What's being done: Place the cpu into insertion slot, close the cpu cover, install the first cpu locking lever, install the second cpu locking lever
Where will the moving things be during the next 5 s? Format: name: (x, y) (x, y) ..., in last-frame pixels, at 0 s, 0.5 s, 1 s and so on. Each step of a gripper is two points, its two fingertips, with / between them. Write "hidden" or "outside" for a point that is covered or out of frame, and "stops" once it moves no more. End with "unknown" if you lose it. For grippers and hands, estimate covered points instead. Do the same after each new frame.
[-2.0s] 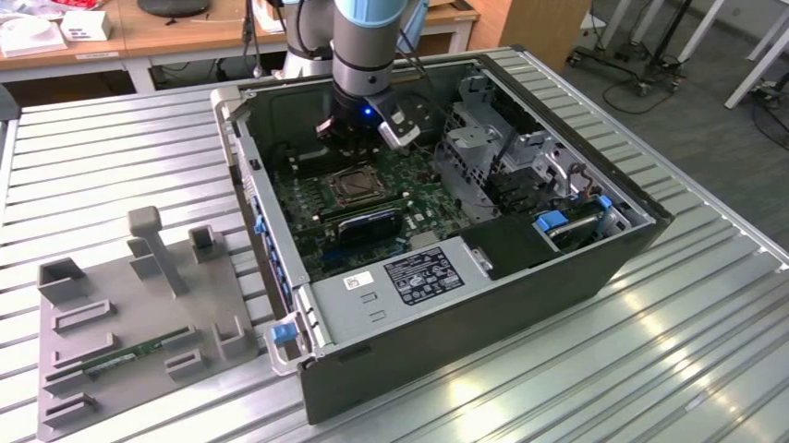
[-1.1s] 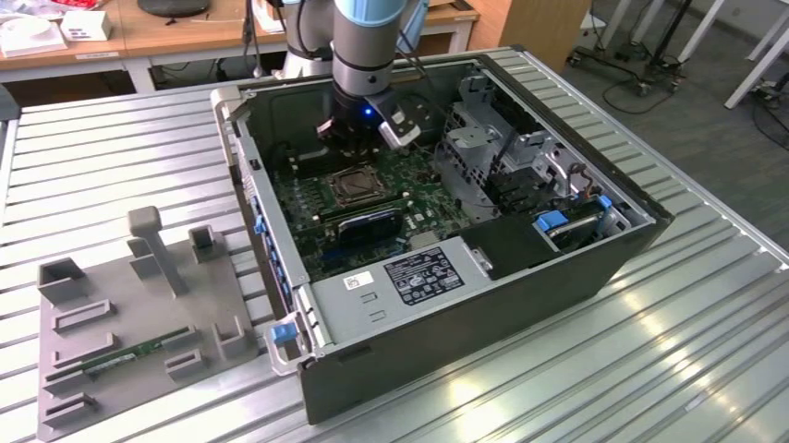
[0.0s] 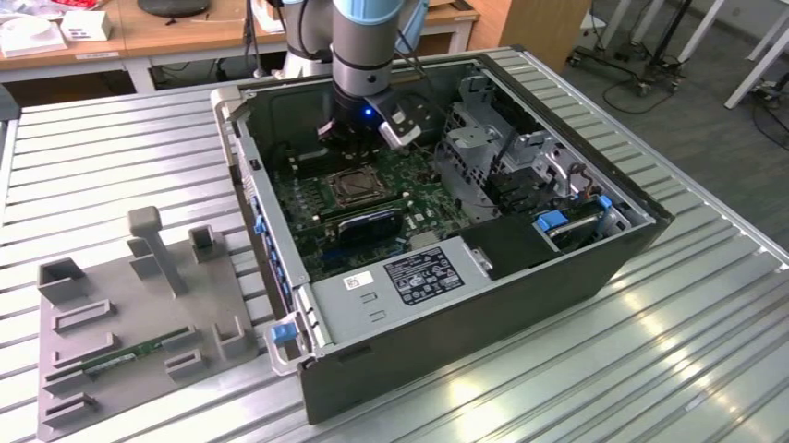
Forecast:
gripper: (356, 168)/(356, 168) (355, 166)/(355, 166) (353, 163)/(353, 163) (353, 162)/(353, 162) (353, 160)/(353, 160) (353, 157)/(353, 157) (353, 154)/(353, 154) (352, 154)/(352, 154) (346, 156)/(345, 156) stops

